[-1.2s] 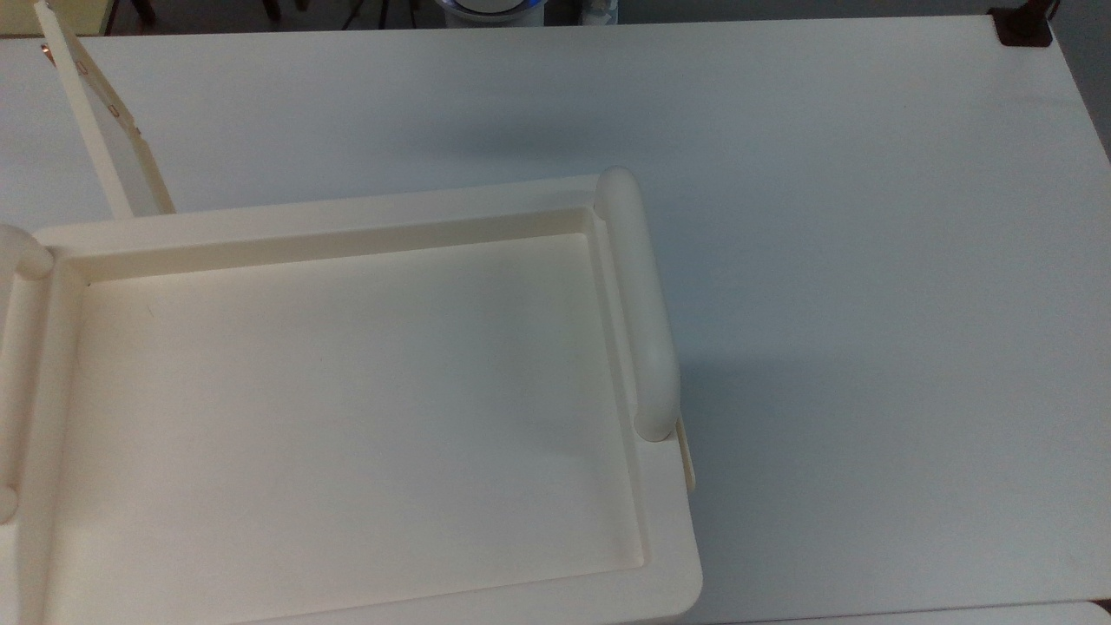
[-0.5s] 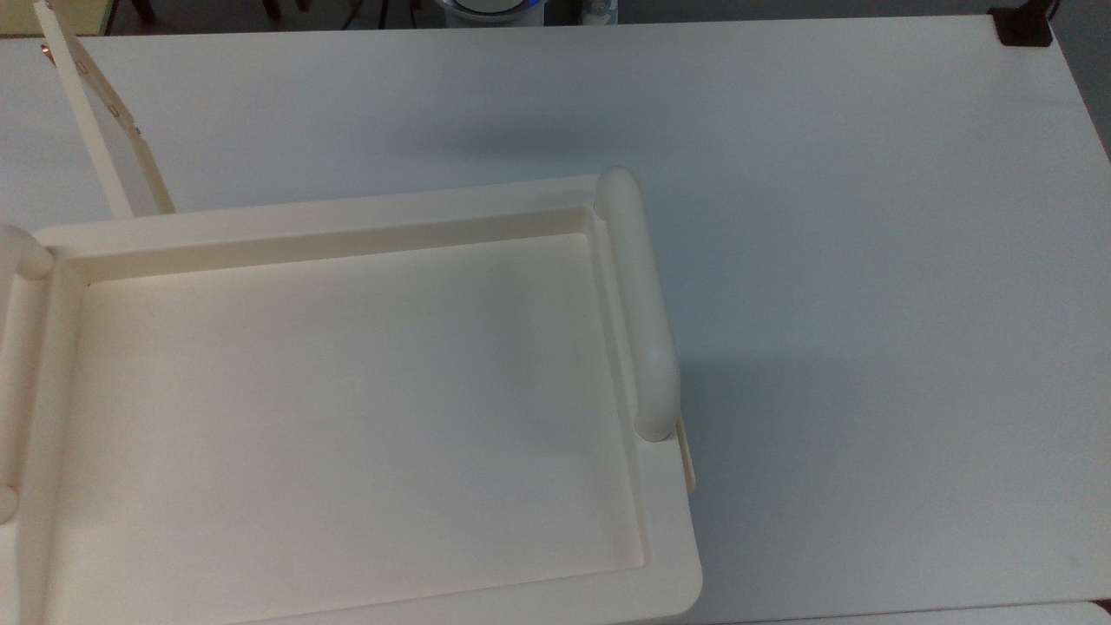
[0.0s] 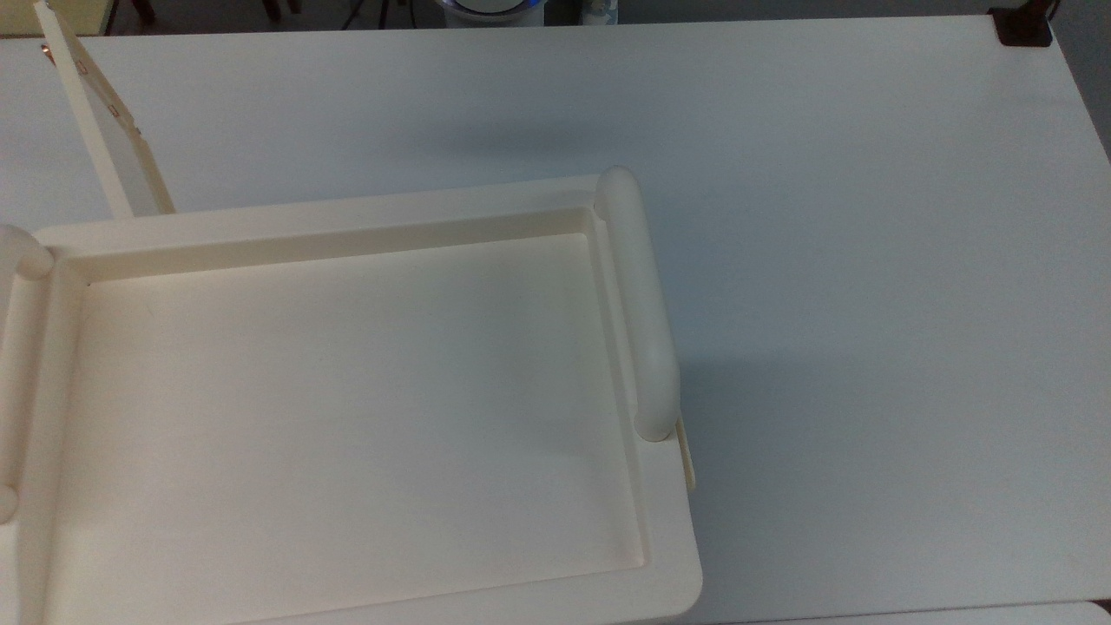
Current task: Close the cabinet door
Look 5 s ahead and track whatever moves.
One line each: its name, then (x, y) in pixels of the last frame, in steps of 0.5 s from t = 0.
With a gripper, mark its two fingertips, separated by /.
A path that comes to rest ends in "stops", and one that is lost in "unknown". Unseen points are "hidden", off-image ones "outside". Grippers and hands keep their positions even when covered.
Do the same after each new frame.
cream cabinet door: (128, 167) (128, 167) (128, 167) (128, 167) (135, 166) (198, 159) (285, 175) hidden hidden hidden hidden
black robot gripper: outside outside outside outside (16, 92)/(31, 89) (118, 121)/(134, 116) (208, 172)/(223, 168) (231, 232)/(246, 228) (258, 249)/(275, 246) (290, 194)/(321, 192) (283, 38)/(380, 47)

